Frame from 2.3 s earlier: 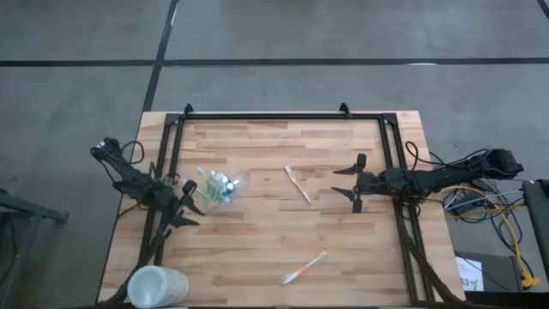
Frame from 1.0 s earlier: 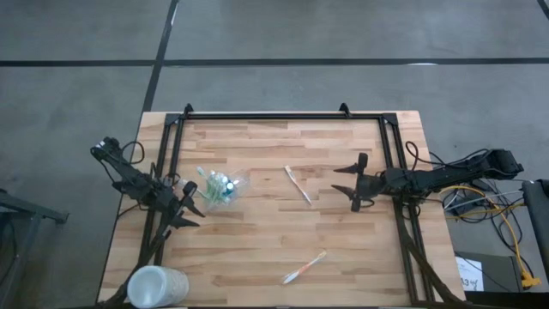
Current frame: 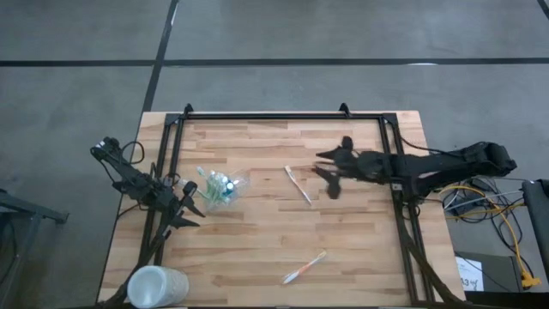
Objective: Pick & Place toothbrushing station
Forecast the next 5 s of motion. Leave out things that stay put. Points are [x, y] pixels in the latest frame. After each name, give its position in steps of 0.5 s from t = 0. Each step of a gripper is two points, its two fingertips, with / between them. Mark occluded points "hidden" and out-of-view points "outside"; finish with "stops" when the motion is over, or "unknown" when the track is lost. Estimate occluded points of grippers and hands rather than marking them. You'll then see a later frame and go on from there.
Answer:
robot's left gripper: [204, 218]/[199, 226] [204, 218]/[199, 226] [204, 218]/[199, 226] [204, 218]/[199, 226] [204, 218]/[199, 226] [204, 218]/[199, 226] [195, 233]/[189, 240] [185, 229]/[180, 237] [197, 167]/[197, 173] [187, 182]/[184, 189] [195, 219]/[195, 224]
robot's right gripper: [313, 170]/[317, 156] [267, 163]/[273, 155] [247, 164]/[254, 158] [249, 172]/[256, 164] [259, 164]/[265, 155] [279, 159]/[282, 149] [288, 158]/[290, 147] stops

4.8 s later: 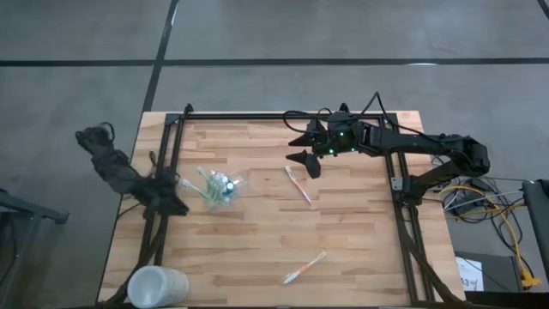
clear container of toothbrushes and toothpaste: [223, 188] [223, 188] [223, 188] [223, 188] [230, 182] stops
green and white toothbrush: [200, 191] [200, 191] [200, 191] [201, 191] [207, 184] stops
robot's left gripper: [190, 211]/[188, 215] [195, 224]/[198, 229] [201, 212]/[205, 217] [201, 205]/[205, 210] [208, 190]/[213, 195] [209, 189]/[214, 194] [209, 191]/[213, 196] [197, 184]/[203, 187] [184, 180]/[191, 181] [181, 161]/[185, 159] [177, 155]/[180, 154]

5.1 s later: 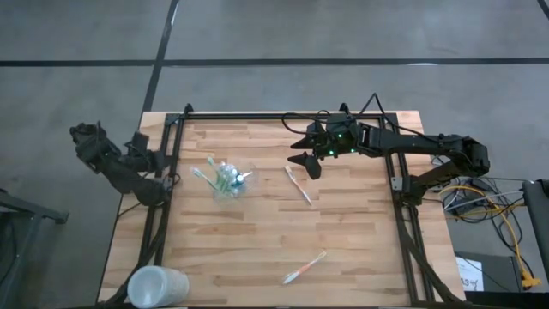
robot's left gripper: [177, 158]/[180, 158] [185, 192]/[186, 198] [196, 206]/[199, 209] [188, 147]/[189, 146] [182, 144]/[183, 142] [184, 146]/[185, 144] [187, 141]/[188, 141] [206, 155]/[207, 159] [230, 168]/[230, 176] [244, 183]/[244, 190] [229, 201]/[230, 208]

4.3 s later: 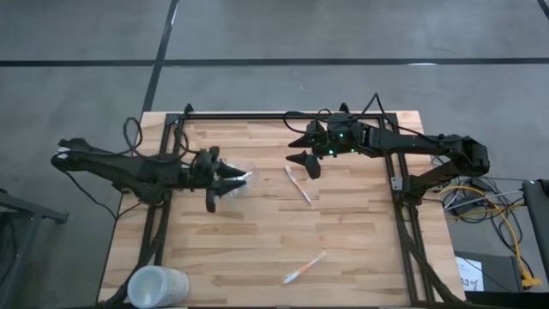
robot's left gripper: [244, 172]/[244, 180] [236, 189]/[238, 195] [220, 201]/[222, 207] [221, 194]/[223, 201] [220, 193]/[222, 200] [235, 183]/[237, 191] [239, 180]/[240, 187] [235, 185]/[236, 192] [233, 185]/[235, 192] [236, 177]/[238, 185] [230, 178]/[232, 186]

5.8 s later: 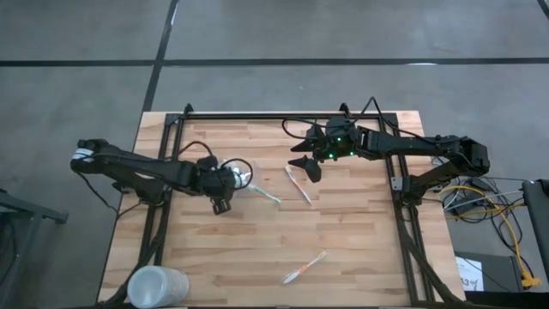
clear container of toothbrushes and toothpaste: [234, 179] [234, 179] [234, 179] [234, 178] [235, 178] [235, 178] [244, 176] [249, 174] stops
robot's left gripper: [227, 180]/[230, 188] [222, 175]/[225, 182] [222, 172]/[225, 179] [201, 181]/[204, 188] [203, 196]/[207, 203] [210, 185]/[214, 192] [222, 178]/[226, 184] [231, 168]/[235, 175] [231, 169]/[235, 176] [221, 173]/[225, 180] [225, 181]/[229, 187]

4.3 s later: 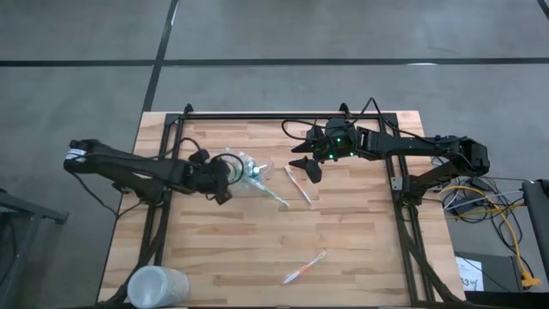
robot's left gripper: [225, 168]/[229, 175] [221, 180]/[225, 186] [228, 175]/[232, 181] [234, 168]/[238, 174] [244, 176]/[247, 183] [247, 151]/[249, 161] [222, 140]/[223, 150] [204, 132]/[206, 143] [196, 134]/[198, 144] [192, 138]/[194, 148] [209, 151]/[210, 161]
robot's right gripper: [289, 163]/[291, 152] [289, 163]/[291, 152] [289, 163]/[291, 152] [289, 163]/[291, 152] [291, 165]/[291, 152] [294, 170]/[293, 157] [280, 170]/[278, 158] [275, 171]/[273, 159] stops

